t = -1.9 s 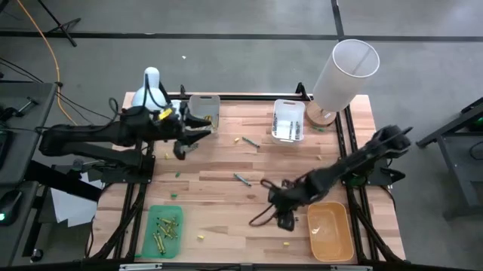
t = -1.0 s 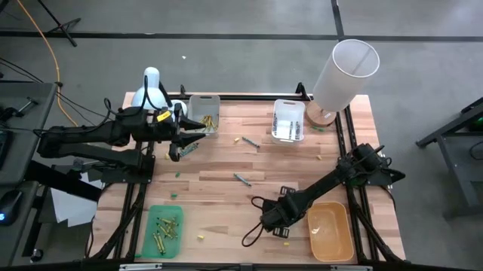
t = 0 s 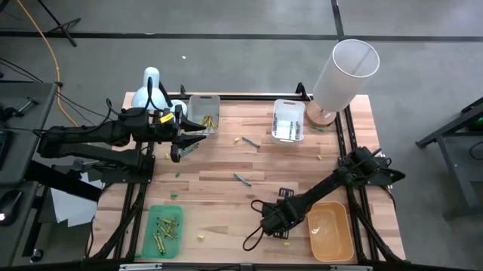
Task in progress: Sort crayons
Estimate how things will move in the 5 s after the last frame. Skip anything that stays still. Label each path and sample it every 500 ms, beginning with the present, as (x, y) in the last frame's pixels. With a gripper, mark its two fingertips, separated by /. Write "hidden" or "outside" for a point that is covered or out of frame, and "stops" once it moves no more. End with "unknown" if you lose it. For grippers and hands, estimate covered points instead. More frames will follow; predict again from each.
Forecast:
gray crayon: hidden hidden hidden (272, 180) (253, 162) (237, 146) (238, 139) (250, 126) hidden hidden hidden
robot's left gripper: (206, 128)/(206, 136) (206, 129)/(206, 136) (206, 129)/(206, 136) (210, 139)/(210, 145) (211, 143)/(210, 148) (211, 137)/(211, 142) (217, 136)/(217, 142) stops
robot's right gripper: (279, 216)/(280, 210) (277, 211)/(277, 211) (277, 182)/(277, 182) (266, 170)/(266, 170) (238, 151)/(238, 151) (234, 143)/(234, 143) (234, 138)/(234, 138) (267, 124)/(267, 124) (289, 110)/(289, 110) (284, 122)/(284, 122) (283, 125)/(285, 125)

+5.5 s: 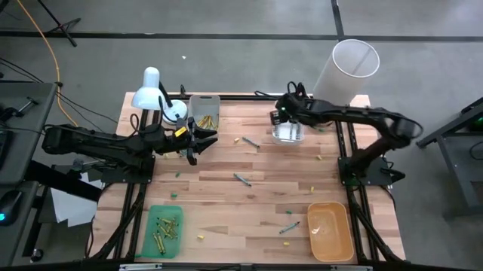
blue crayon: (242, 179) (242, 179) (242, 179) (242, 179) (242, 179) hidden hidden hidden hidden (272, 148) (269, 145)
robot's left gripper: (217, 133)/(218, 139) (218, 132)/(218, 138) (221, 132)/(221, 139) (221, 132)/(221, 139) (220, 132)/(221, 139) (220, 132)/(221, 139) (220, 132)/(221, 139) (220, 132)/(221, 138) (210, 120)/(212, 127) stops
robot's right gripper: (282, 114)/(288, 113) (246, 136)/(249, 129) (244, 141)/(246, 134) (245, 143)/(247, 136) (244, 161)/(246, 154) (242, 183)/(243, 176) (243, 182)/(246, 177) (248, 180)/(249, 179) (267, 167)/(267, 167) (275, 152)/(275, 151) (270, 147)/(270, 147)

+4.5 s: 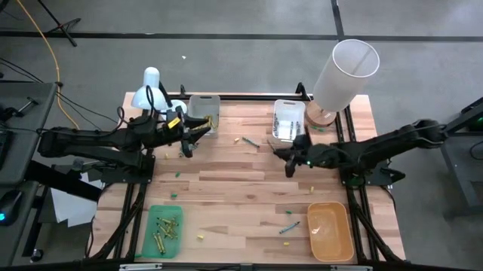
robot's right gripper: (275, 152)/(275, 151) (270, 147)/(270, 147) (268, 157)/(268, 157) (301, 229)/(301, 229) (326, 235)/(326, 235) (334, 227)/(334, 227) (325, 224)/(325, 224) (319, 230)/(320, 230) (320, 229)/(323, 228) (320, 234)/(329, 229) (299, 195)/(305, 189)

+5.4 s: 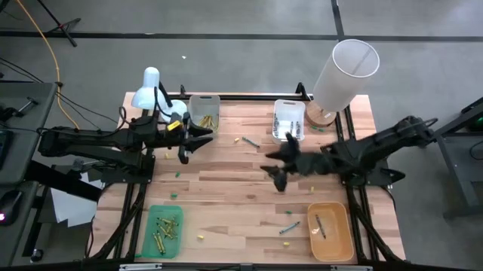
teal crayon: (251, 142) (251, 142) (251, 142) (251, 142) (251, 142) (251, 143) (251, 144) hidden (241, 148) (241, 148) (242, 153)
robot's left gripper: (213, 131)/(213, 138) (213, 134)/(213, 141) (209, 125)/(209, 132) (209, 124)/(209, 131) (209, 124)/(208, 131) (209, 124)/(208, 131) (209, 124)/(209, 131) (211, 124)/(211, 131) (218, 135)/(218, 141) (223, 141)/(222, 147) (223, 140)/(222, 146)
robot's right gripper: (261, 166)/(266, 156) (240, 140)/(242, 130) (240, 132)/(245, 124) (246, 136)/(252, 129) (249, 145)/(256, 138) (251, 147)/(253, 145) (253, 148)/(253, 147) (263, 159)/(264, 159) (244, 152)/(244, 152) (241, 149)/(241, 149) (242, 153)/(242, 153)

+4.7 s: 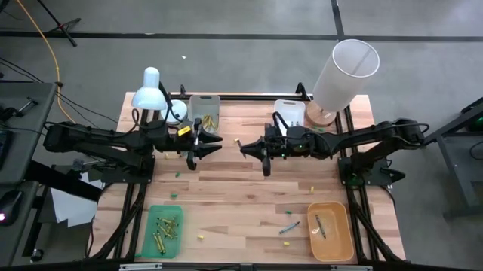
teal crayon: (241, 149) (242, 153) hidden hidden hidden hidden hidden hidden hidden (329, 224) (329, 224)
robot's left gripper: (223, 140)/(222, 146) (223, 136)/(223, 142) (221, 130)/(222, 137) (221, 130)/(222, 137) (221, 130)/(222, 137) (221, 130)/(222, 137) (221, 130)/(222, 137) (221, 129)/(222, 136) (221, 129)/(222, 136) (222, 134)/(221, 141) (220, 137)/(218, 144)
robot's right gripper: (241, 149)/(241, 149) (248, 173)/(248, 173) (304, 246)/(304, 246) (330, 240)/(330, 240) (330, 221)/(330, 221) (327, 225)/(327, 225) (328, 222)/(328, 222) (325, 226)/(330, 224) (319, 239)/(323, 234) (274, 172)/(278, 167) (249, 142)/(251, 134)

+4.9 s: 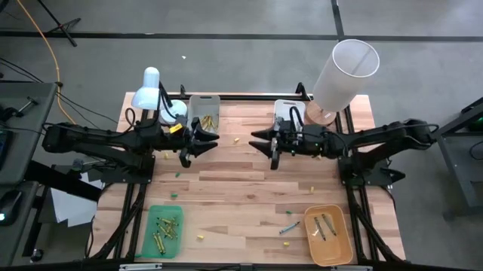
light blue crayon: (289, 227) (289, 227) (289, 227) (289, 227) hidden hidden hidden hidden hidden (244, 144) (244, 144)
robot's left gripper: (220, 138)/(218, 144) (219, 136)/(218, 143) (220, 136)/(219, 143) (220, 139)/(220, 146) (220, 140)/(220, 146) (221, 141)/(220, 148) (221, 142)/(220, 149) (212, 129)/(212, 136) (214, 131)/(214, 138) (226, 138)/(227, 145) (226, 138)/(226, 144)
robot's right gripper: (249, 143)/(251, 135) (249, 147)/(250, 139) (262, 175)/(261, 166) (284, 224)/(280, 215) (288, 235)/(284, 227) (288, 234)/(285, 225) (287, 226)/(286, 225) (282, 193)/(282, 193) (259, 158)/(259, 158) (242, 143)/(242, 143) (242, 142)/(242, 142)

